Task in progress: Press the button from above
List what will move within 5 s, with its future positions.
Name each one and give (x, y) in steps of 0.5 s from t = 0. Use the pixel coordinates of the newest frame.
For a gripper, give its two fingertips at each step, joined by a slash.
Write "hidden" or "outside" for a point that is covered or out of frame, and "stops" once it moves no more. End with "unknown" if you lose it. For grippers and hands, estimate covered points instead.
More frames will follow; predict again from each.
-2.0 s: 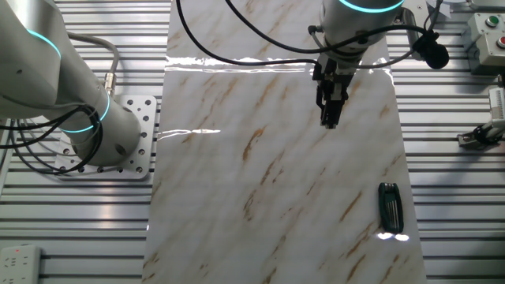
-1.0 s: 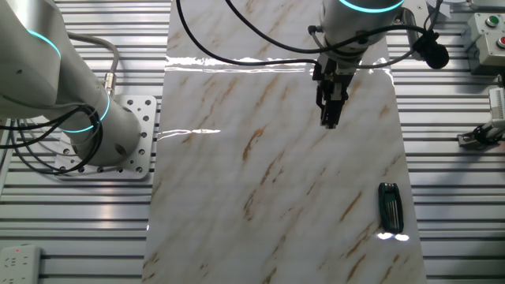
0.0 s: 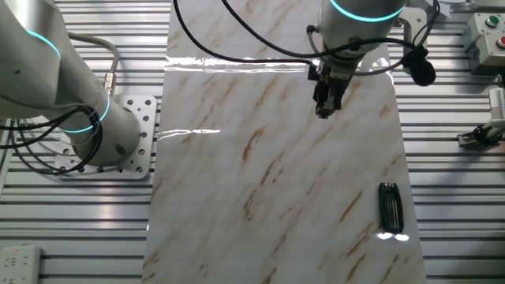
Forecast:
gripper: (322, 95)/(320, 115) (321, 105)/(321, 106) (322, 105)/(322, 105) (335, 96)/(335, 96) (354, 75)/(354, 75) (355, 55)/(355, 55) (370, 33)/(370, 33) (371, 27)/(371, 27) (379, 15)/(379, 15) stops

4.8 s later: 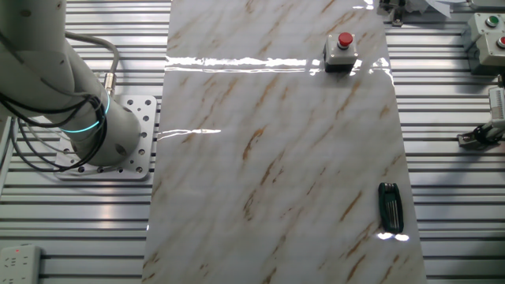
gripper: (379, 15)/(379, 15) (378, 15)/(378, 15) (378, 15)/(378, 15) (379, 15)/(379, 15) (379, 15)/(379, 15) (377, 16)/(377, 16) (379, 15)/(379, 15) (374, 16)/(374, 16) (361, 27)/(361, 27) (352, 31)/(352, 31) (347, 34)/(347, 34)

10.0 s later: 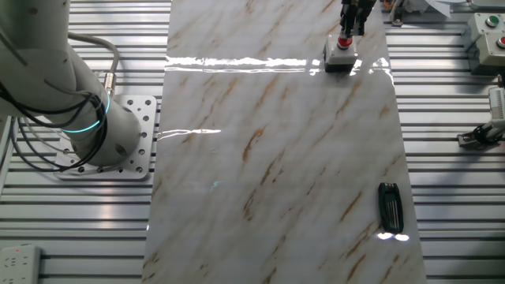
gripper: (341, 40)/(341, 40) (342, 40)/(342, 40) (343, 39)/(343, 39) (344, 37)/(344, 37) (345, 33)/(345, 33) (347, 29)/(347, 29) (346, 28)/(346, 28) (343, 30)/(343, 30) (341, 32)/(341, 32) (340, 31)/(340, 31) (333, 38)/(333, 38)

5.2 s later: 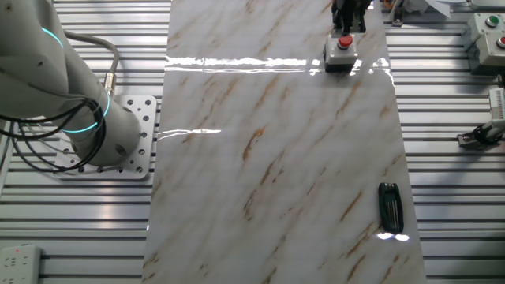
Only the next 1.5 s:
gripper: (333, 38)/(333, 38) (330, 55)/(330, 55) (331, 60)/(331, 60) (329, 63)/(329, 63)

